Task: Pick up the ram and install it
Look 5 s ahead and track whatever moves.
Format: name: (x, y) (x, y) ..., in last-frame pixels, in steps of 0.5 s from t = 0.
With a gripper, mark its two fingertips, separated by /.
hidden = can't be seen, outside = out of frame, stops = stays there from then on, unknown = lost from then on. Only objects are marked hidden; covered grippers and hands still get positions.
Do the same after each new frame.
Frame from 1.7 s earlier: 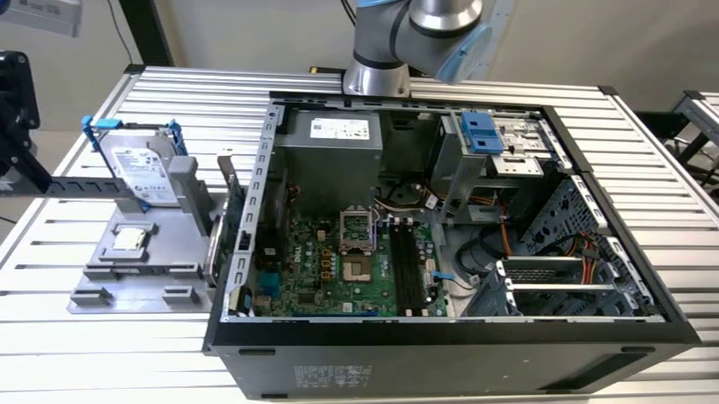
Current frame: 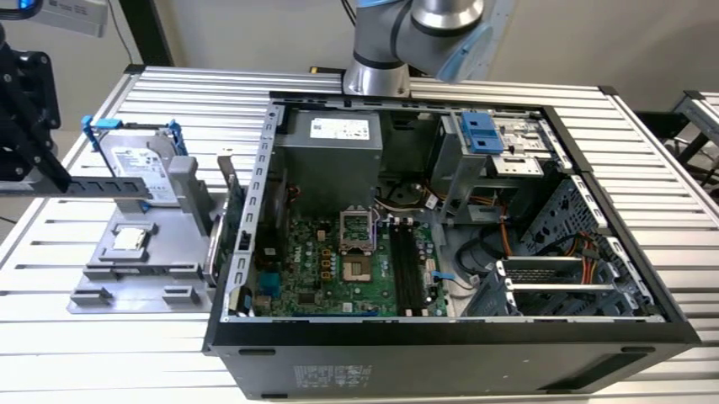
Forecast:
RAM stick: (74, 187) (81, 187) (88, 187) (95, 187) (103, 187) (110, 187) (115, 187) (122, 187) (132, 187) (143, 187) (157, 187)
gripper: (58, 185)/(58, 185) (68, 185)/(68, 185) (76, 185)/(76, 185) (84, 185)/(84, 185) (92, 185)/(92, 185) (99, 185)/(99, 185) (106, 184)/(106, 184) (114, 184)/(114, 184) (123, 184)/(123, 184) (133, 184)/(133, 184) (146, 184)/(146, 184)

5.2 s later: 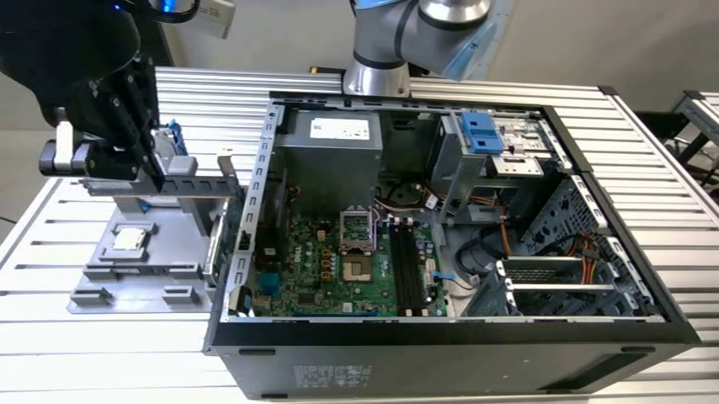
RAM stick: (163, 187) (174, 187) (186, 187) (199, 187) (213, 187) (229, 187) (245, 187) (260, 186) (276, 186) (292, 186) (309, 186)
gripper: (151, 184)/(151, 184) (165, 184)/(165, 184) (180, 184)/(180, 184) (195, 184)/(195, 184) (210, 184)/(210, 184) (224, 184)/(224, 184) (239, 185)/(239, 185) (253, 185)/(253, 185) (270, 185)/(270, 185) (286, 185)/(286, 185) (302, 185)/(302, 185)

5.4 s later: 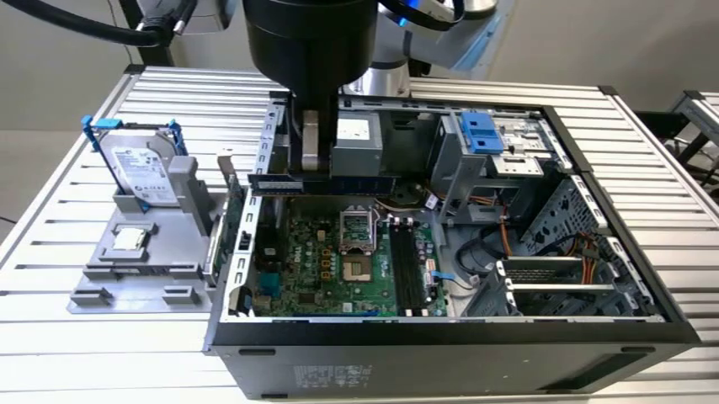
RAM stick: (322, 186) (335, 186) (349, 185) (360, 185) (376, 185) (392, 185) (406, 186) (420, 186) (434, 186) (451, 186) (453, 186)
gripper: (314, 185)/(314, 185) (329, 185)/(329, 185) (343, 185)/(343, 185) (356, 185)/(356, 185) (367, 185)/(367, 185) (382, 185)/(382, 185) (397, 185)/(397, 185) (412, 185)/(412, 185) (426, 185)/(426, 185) (440, 185)/(440, 185) (443, 186)/(443, 186)

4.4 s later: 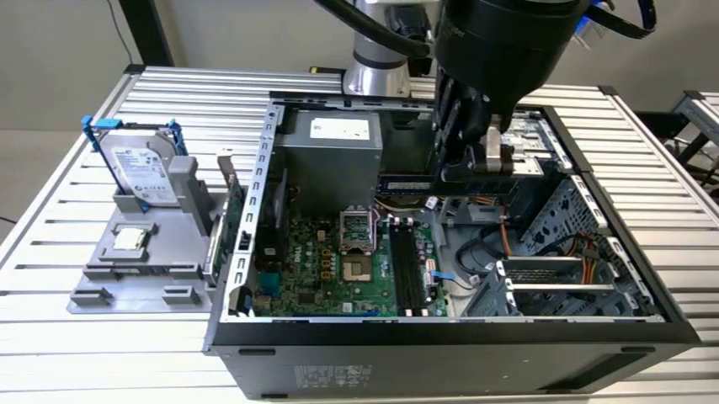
RAM stick: (451, 186) (453, 186) (453, 183) (449, 176) (448, 168) (447, 162) (446, 158) (445, 156) (444, 152) (443, 148) (441, 143)
gripper: (438, 185)/(438, 185) (443, 186)/(443, 186) (443, 184)/(443, 184) (441, 176)/(441, 176) (438, 168)/(438, 168) (437, 161)/(437, 161) (436, 157)/(436, 157) (435, 155)/(435, 155) (434, 152)/(434, 152) (433, 149)/(433, 149) (432, 142)/(432, 142)

